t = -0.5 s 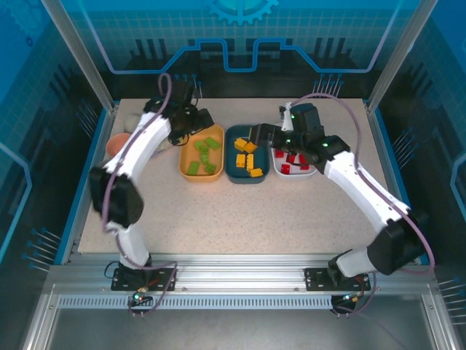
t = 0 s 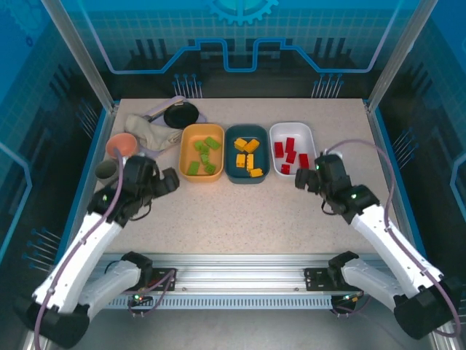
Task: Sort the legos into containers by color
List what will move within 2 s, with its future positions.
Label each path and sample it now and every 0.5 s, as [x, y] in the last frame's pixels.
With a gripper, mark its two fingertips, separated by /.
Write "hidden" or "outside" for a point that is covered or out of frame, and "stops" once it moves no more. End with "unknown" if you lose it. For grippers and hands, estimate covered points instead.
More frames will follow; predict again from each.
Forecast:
robot's left gripper: [145, 187]/[172, 177] [135, 187]/[162, 182] [142, 168]/[166, 163] [145, 166]/[170, 162] [145, 165]/[170, 161]
robot's right gripper: [303, 174]/[332, 178] [299, 173]/[325, 170] [304, 162]/[329, 160] stops

